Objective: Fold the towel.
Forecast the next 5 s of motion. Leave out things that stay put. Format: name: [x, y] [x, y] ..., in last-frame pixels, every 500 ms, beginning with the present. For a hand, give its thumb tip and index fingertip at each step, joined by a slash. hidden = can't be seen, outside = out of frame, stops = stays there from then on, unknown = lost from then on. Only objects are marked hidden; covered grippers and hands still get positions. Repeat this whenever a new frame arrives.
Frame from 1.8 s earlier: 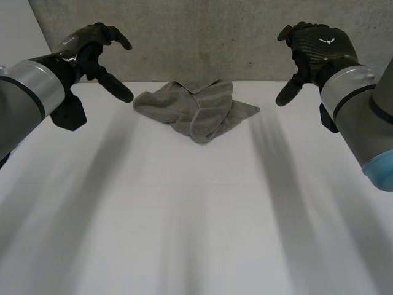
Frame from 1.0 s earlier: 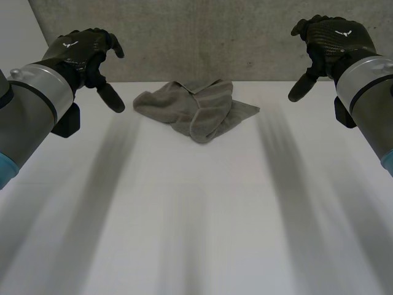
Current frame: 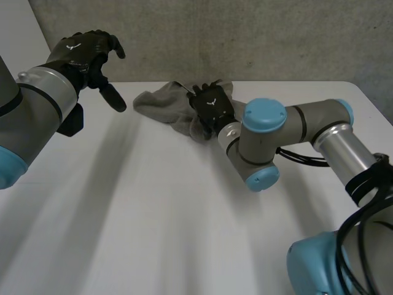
gray towel: [195, 109] [195, 109] [195, 109] [195, 109] [195, 111] [195, 111] [195, 111] [195, 111] [199, 117] [211, 164] [210, 199]
left hand: [123, 109]/[123, 57] [125, 115]/[125, 64] [126, 119]/[126, 69] [127, 121]/[127, 72] [128, 122]/[128, 73] [129, 125]/[129, 77] [129, 126]/[130, 79] [129, 126]/[130, 78] [129, 123]/[129, 75] [132, 123]/[132, 74] [149, 175]/[154, 127]
right hand: [206, 135]/[189, 96] [198, 136]/[185, 108] [193, 138]/[183, 121] [193, 135]/[182, 123] [203, 119]/[186, 91] [198, 135]/[183, 112] [193, 143]/[183, 128] [194, 145]/[185, 137] [209, 122]/[201, 113] [210, 144]/[199, 131] [236, 161]/[216, 127]

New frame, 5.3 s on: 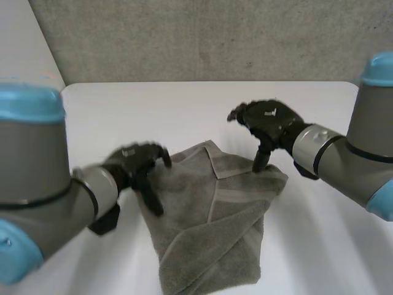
gray towel: [208, 217] [206, 217] [212, 151] [197, 79] [205, 157] [203, 159] [196, 159] [217, 161] [214, 116] [210, 107] [213, 146]
left hand: [160, 214]/[169, 167] [176, 285]/[194, 228] [185, 183]/[195, 154] [134, 46]/[139, 36] [149, 176]/[162, 161] [128, 205]/[145, 162] [141, 208]/[147, 170] [162, 208]/[167, 189] [135, 109]/[140, 95] [118, 77]/[125, 59] [125, 137]/[137, 115]
right hand: [257, 170]/[229, 119] [256, 225]/[220, 194] [231, 113]/[220, 98] [242, 96]/[233, 81] [231, 169]/[219, 156] [214, 176]/[196, 137] [200, 170]/[186, 154] [235, 158]/[224, 143] [249, 80]/[239, 64] [258, 68]/[246, 53] [270, 132]/[257, 121]

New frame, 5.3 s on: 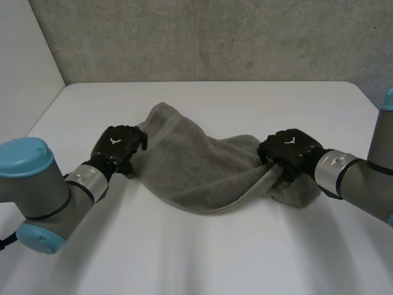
gray towel: [215, 169] [230, 156] [232, 156] [232, 157] [232, 157] [232, 157] [232, 157] [232, 157] [232, 143] [212, 103] [185, 48]
left hand: [130, 173]/[144, 149] [146, 189]/[157, 155] [145, 186]/[152, 151] [145, 185]/[152, 151] [144, 180]/[151, 151] [144, 175]/[150, 152] [142, 170]/[150, 151] [142, 159]/[149, 149] [125, 100]/[130, 91] [86, 33]/[90, 23] outside
right hand: [278, 170]/[263, 162] [314, 147]/[302, 134] [322, 153]/[312, 138] [321, 156]/[311, 142] [322, 156]/[312, 142] [323, 156]/[314, 143] [324, 157]/[314, 143] [324, 157]/[314, 144] [332, 119]/[322, 111] [321, 36]/[306, 22] outside

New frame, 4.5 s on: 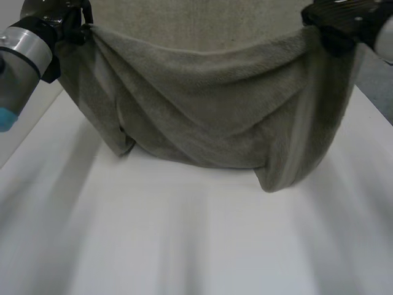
gray towel: [212, 103] [185, 48] [199, 130] [210, 135] [214, 119] [207, 122] [201, 125] [196, 134] [193, 151] [191, 165] [194, 169]
left hand: [86, 33]/[90, 23] outside [109, 122]/[114, 115] [91, 121]/[96, 113] [74, 78]/[79, 68] [69, 82]/[74, 73] [64, 86]/[68, 77] [66, 95]/[70, 87] [79, 112]/[83, 104] [88, 131]/[94, 120] [84, 157]/[98, 131]
right hand: [321, 36]/[306, 22] outside [288, 149]/[276, 142] [338, 119]/[325, 110] [375, 70]/[361, 57] [357, 84]/[344, 72] [340, 98]/[327, 87] [323, 111]/[310, 102] [305, 123]/[293, 115] [295, 138]/[282, 127] [316, 162]/[297, 133]

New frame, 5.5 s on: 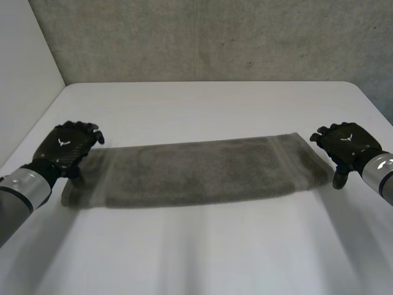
gray towel: [198, 173] [198, 173] [198, 172] [247, 176] [230, 181] [212, 182] [212, 182] [212, 182] [212, 182] [211, 182] [223, 185]
left hand: [80, 183]/[102, 143] [86, 193]/[99, 153] [86, 195]/[96, 155] [87, 184]/[96, 141] [115, 140]/[122, 89] [125, 152]/[131, 105] [136, 164]/[143, 117] [146, 175]/[156, 128] [154, 185]/[165, 138] [154, 187]/[166, 141] [154, 188]/[166, 142]
right hand: [337, 186]/[312, 140] [328, 191]/[309, 155] [324, 181]/[312, 162] [388, 162]/[379, 151] [233, 139]/[220, 125] [185, 180]/[163, 150] [222, 193]/[203, 164] [259, 205]/[243, 178] [287, 214]/[273, 190] [278, 210]/[268, 191] [289, 203]/[281, 188]

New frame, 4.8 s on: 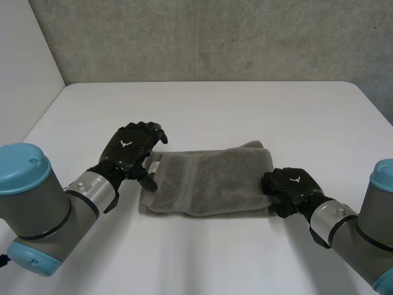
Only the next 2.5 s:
gray towel: [211, 182] [241, 189] [224, 191] [208, 194] stops
left hand: [154, 188]/[166, 143] [154, 188]/[165, 141] [160, 184]/[170, 136] [167, 179]/[175, 131] [181, 188]/[190, 139] [177, 168]/[187, 117]
right hand: [273, 207]/[265, 192] [314, 196]/[305, 181] [272, 202]/[254, 166] [230, 208]/[203, 151] [239, 186]/[220, 129] [247, 151]/[231, 88]

